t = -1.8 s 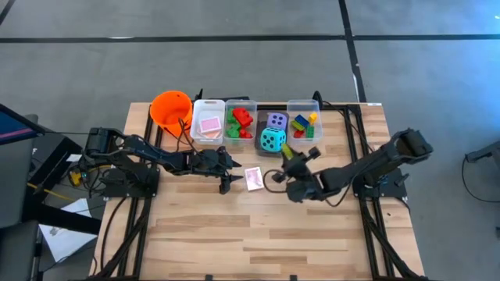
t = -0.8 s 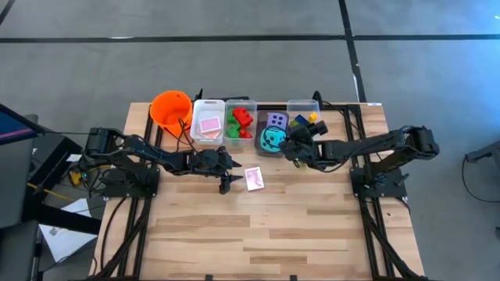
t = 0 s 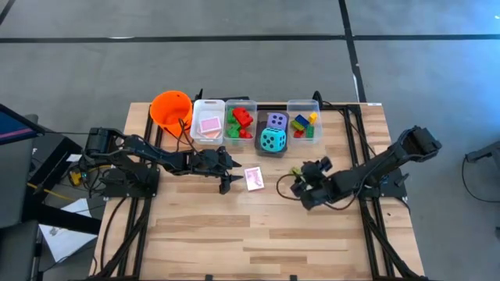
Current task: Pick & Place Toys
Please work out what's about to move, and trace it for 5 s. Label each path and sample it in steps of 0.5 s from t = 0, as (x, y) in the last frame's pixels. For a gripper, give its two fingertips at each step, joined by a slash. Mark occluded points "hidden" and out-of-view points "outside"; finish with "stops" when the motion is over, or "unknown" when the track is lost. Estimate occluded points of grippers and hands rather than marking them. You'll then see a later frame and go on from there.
lime green brick: (297, 173) (299, 174) (297, 174) (298, 170) (298, 166) (300, 147) (302, 125) (300, 128) (299, 131) stops
robot's left gripper: (241, 167)/(243, 177) (241, 167)/(243, 177) (241, 167)/(243, 177) (241, 167)/(243, 177) (241, 167)/(243, 177) (241, 167)/(243, 177) (241, 167)/(243, 177) (241, 167)/(243, 177) (241, 167)/(243, 178) (242, 170)/(242, 180) (241, 166)/(241, 166)
robot's right gripper: (293, 170)/(303, 162) (294, 173)/(302, 166) (293, 178)/(301, 171) (292, 177)/(298, 171) (291, 169)/(296, 166) (303, 133)/(310, 131) (301, 120)/(314, 115) (294, 128)/(310, 120) (280, 167)/(293, 155) (265, 183)/(276, 171) (252, 186)/(263, 172)

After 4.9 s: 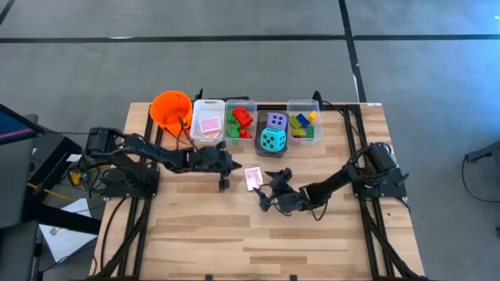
pink card deck: (254, 179) (254, 179) (254, 179) (255, 180) (256, 184) (254, 189) (254, 189) (253, 188) (253, 183) stops
robot's left gripper: (241, 166)/(241, 167) (245, 167)/(245, 167) (246, 169)/(246, 169) (245, 180)/(245, 180) (243, 185)/(243, 185) (244, 180)/(245, 183) (243, 177)/(243, 183) (243, 176)/(243, 184) (243, 176)/(243, 184) (241, 169)/(242, 177) (238, 168)/(236, 186)
robot's right gripper: (254, 186)/(265, 172) (253, 186)/(264, 172) (254, 185)/(266, 171) (259, 182)/(272, 170) (258, 185)/(269, 171) (256, 192)/(265, 176) (256, 198)/(265, 182) (258, 200)/(265, 183) (258, 193)/(265, 181) (256, 191)/(263, 178) (257, 191)/(264, 177)

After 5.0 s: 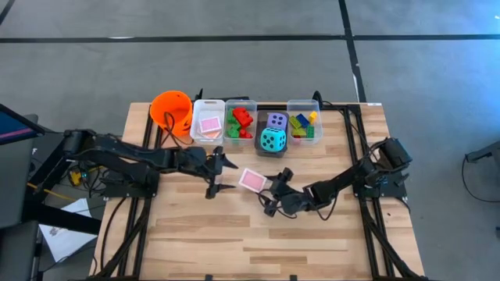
pink card deck: (252, 180) (248, 181) (246, 182) (245, 184) (245, 185) (236, 168) (225, 146) (215, 124) (215, 122) (215, 120) (216, 133)
blue toy block: hidden hidden hidden hidden (212, 161) (212, 161) (212, 161) (212, 161) hidden hidden (212, 173)
yellow toy block: hidden hidden hidden hidden (204, 155) hidden hidden hidden hidden (205, 157) (202, 171)
white basket: (208, 122) (208, 122) (208, 122) (208, 122) (208, 122) (208, 122) (208, 122) (208, 122) (209, 123) (209, 125) (208, 137)
robot's left gripper: (238, 168)/(236, 186) (238, 165)/(237, 186) (240, 167)/(237, 188) (240, 169)/(236, 190) (240, 174)/(236, 190) (238, 178)/(235, 194) (228, 159)/(230, 174) (205, 124)/(217, 134) (196, 112)/(211, 120) (217, 136)/(227, 149) (219, 160)/(222, 177)
robot's right gripper: (257, 191)/(264, 177) (251, 193)/(258, 179) (250, 196)/(256, 181) (249, 197)/(255, 182) (249, 197)/(255, 182) (248, 200)/(255, 180) (249, 199)/(258, 179) stops

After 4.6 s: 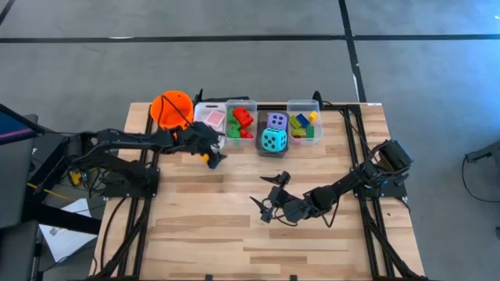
pink card deck: (215, 119) (216, 137) (216, 137) (216, 131) (215, 124) (215, 121) stops
yellow toy block: (205, 157) (201, 174) (201, 174) (201, 174) (201, 174) (201, 174) (201, 174) (201, 174) (201, 174) (201, 174) hidden
white basket: (209, 125) (208, 140) (208, 140) (208, 135) (208, 129) (209, 126) stops
robot's left gripper: (220, 144)/(227, 157) (219, 159)/(222, 176) (211, 149)/(214, 165) (211, 153)/(211, 154) (211, 143)/(211, 143) (216, 144)/(216, 144) (216, 145)/(216, 145) (213, 139)/(213, 139) (213, 136)/(214, 141) (215, 133)/(217, 143) (213, 165)/(212, 177)

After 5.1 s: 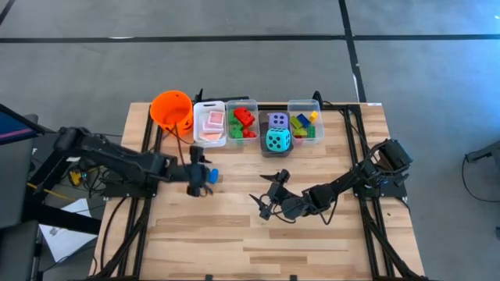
blue toy block: (212, 176) (212, 176) (212, 176) (212, 176) (213, 175) (217, 175) (226, 166) (235, 140) (243, 127) (249, 129) (252, 127)
robot's left gripper: (212, 163)/(211, 175) (211, 171)/(211, 181) (211, 175)/(212, 185) (208, 169)/(208, 179) (211, 169)/(212, 179) (214, 172)/(215, 173) (225, 158)/(225, 158) (227, 122)/(227, 122) (239, 118)/(241, 122) (233, 117)/(238, 128) (221, 155)/(222, 166)

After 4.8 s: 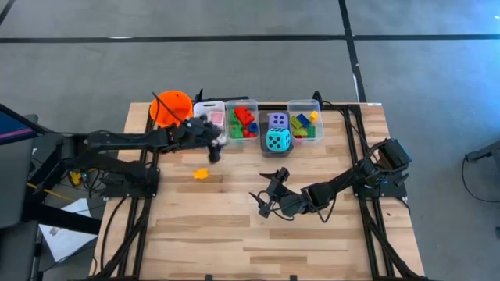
yellow toy block: (201, 173) (201, 173) (201, 173) (201, 173) (204, 172) (218, 148) (231, 126) (234, 120) stops
robot's left gripper: (226, 129)/(230, 140) (211, 170)/(212, 182) (199, 168)/(202, 182) (199, 168)/(202, 181) (200, 171)/(202, 177) (223, 152)/(225, 157) (236, 120)/(239, 125) (236, 121)/(243, 133) (217, 150)/(218, 166) (197, 175)/(192, 190) (198, 178)/(194, 195)
robot's right gripper: (250, 192)/(260, 175) (250, 192)/(260, 175) (250, 192)/(260, 175) (250, 192)/(260, 175) (250, 192)/(260, 175) (250, 192)/(260, 175) (248, 188)/(258, 171) (249, 195)/(258, 177) (271, 208)/(277, 186) (307, 205)/(313, 184) (296, 198)/(295, 180)

